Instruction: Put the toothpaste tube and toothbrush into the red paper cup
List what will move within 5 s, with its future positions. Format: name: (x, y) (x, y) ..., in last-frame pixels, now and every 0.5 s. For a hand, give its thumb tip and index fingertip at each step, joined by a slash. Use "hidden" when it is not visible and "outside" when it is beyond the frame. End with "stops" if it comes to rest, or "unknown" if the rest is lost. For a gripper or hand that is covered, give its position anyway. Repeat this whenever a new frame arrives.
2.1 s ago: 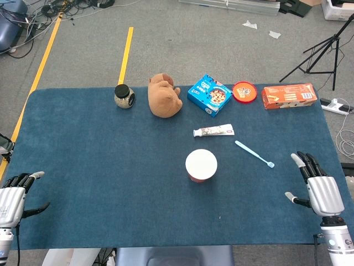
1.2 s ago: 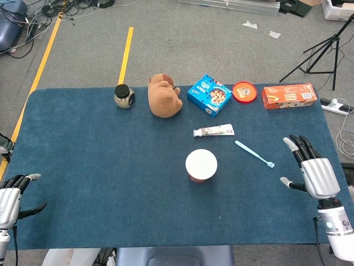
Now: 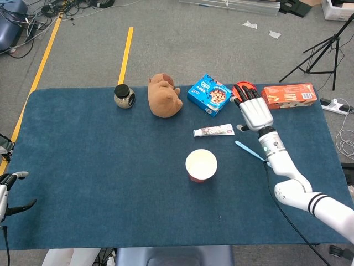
left robot hand: (36, 200)/(28, 173) (35, 199)/(27, 173) (34, 199)/(26, 173) (33, 199)/(25, 173) (32, 198)/(24, 173) (30, 198)/(22, 173) (30, 198)/(21, 173) (29, 198)/(20, 173) (30, 198)/(21, 173) (31, 199)/(22, 174) (33, 200)/(25, 174)
right robot hand: (237, 126)/(231, 99) (229, 130)/(221, 105) (222, 132)/(212, 109) (217, 136)/(209, 115) (212, 137)/(206, 119) (208, 138)/(203, 123) (207, 138)/(202, 124) (207, 137)/(203, 127) (207, 137)/(204, 128) (207, 134)/(205, 126) (207, 130)/(206, 122)

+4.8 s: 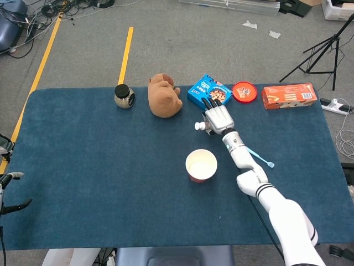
white toothpaste tube: (212, 127) (211, 125) (214, 125) (215, 131) (217, 144) (218, 152) (217, 157) (213, 161) (210, 161) (207, 162) (205, 162)
left robot hand: (32, 199)/(24, 174) (34, 201)/(27, 175) (37, 202)/(29, 176) (37, 203)/(30, 177) (39, 203)/(32, 177) (38, 203)/(32, 177) (38, 203)/(31, 177) (36, 203)/(30, 177) (35, 203)/(29, 177) (34, 203)/(26, 177) (33, 203)/(25, 177)
right robot hand: (207, 130)/(206, 122) (208, 131)/(206, 121) (214, 130)/(214, 120) (217, 138)/(216, 126) (219, 150)/(218, 139) (218, 158)/(218, 147) (216, 162)/(215, 151) (212, 165)/(211, 154) (211, 165)/(208, 154) (208, 167)/(205, 156) (205, 167)/(202, 156)

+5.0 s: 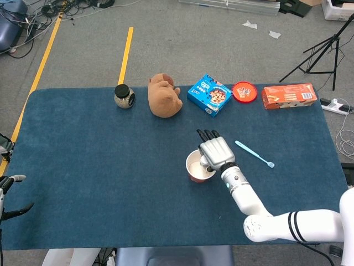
white toothpaste tube: (205, 162) (202, 163) (197, 165) (194, 166) stops
right robot hand: (205, 167)/(202, 156) (203, 167)/(199, 156) (199, 170)/(193, 156) (199, 171)/(190, 154) (201, 170)/(191, 151) (212, 164)/(204, 139) (235, 158)/(233, 129) (247, 157)/(248, 128) (245, 156)/(249, 131) (242, 157)/(246, 134) (239, 158)/(243, 136)

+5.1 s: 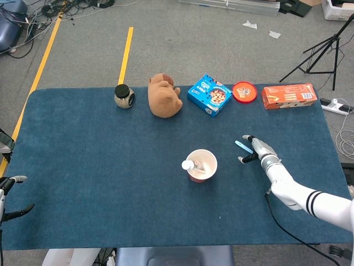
right robot hand: (239, 158)/(243, 137) (235, 158)/(240, 138) (232, 159)/(236, 139) (230, 162)/(232, 142) (229, 163)/(230, 142) (236, 153)/(232, 133) (243, 156)/(238, 140) (243, 161)/(238, 149) (241, 163)/(237, 152) (239, 165)/(235, 155) (237, 165)/(234, 156)

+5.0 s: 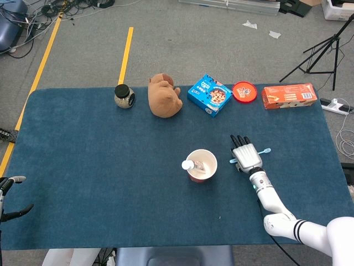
light blue toothbrush: (250, 156) (250, 156) (250, 156) (251, 158) (251, 156) (245, 151) (241, 145) (232, 144) (218, 149) (202, 156) (200, 159)
right robot hand: (237, 165)/(234, 156) (236, 164)/(235, 157) (236, 163)/(235, 158) (237, 164)/(236, 159) (237, 161)/(236, 156) (233, 156)/(232, 151) (231, 150)/(231, 144) (223, 150)/(222, 142) (208, 155)/(207, 149) (193, 163)/(191, 156) (192, 164)/(190, 158)

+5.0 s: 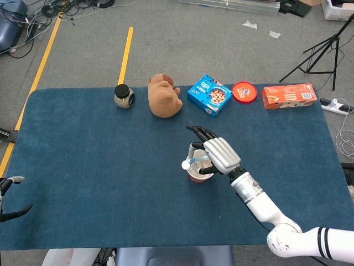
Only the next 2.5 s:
light blue toothbrush: (200, 159) (202, 161) (202, 163) (205, 171) stops
right robot hand: (192, 164)/(190, 158) (196, 165)/(195, 159) (200, 167)/(199, 160) (202, 166)/(199, 156) (208, 166)/(204, 151) (233, 166)/(229, 145)

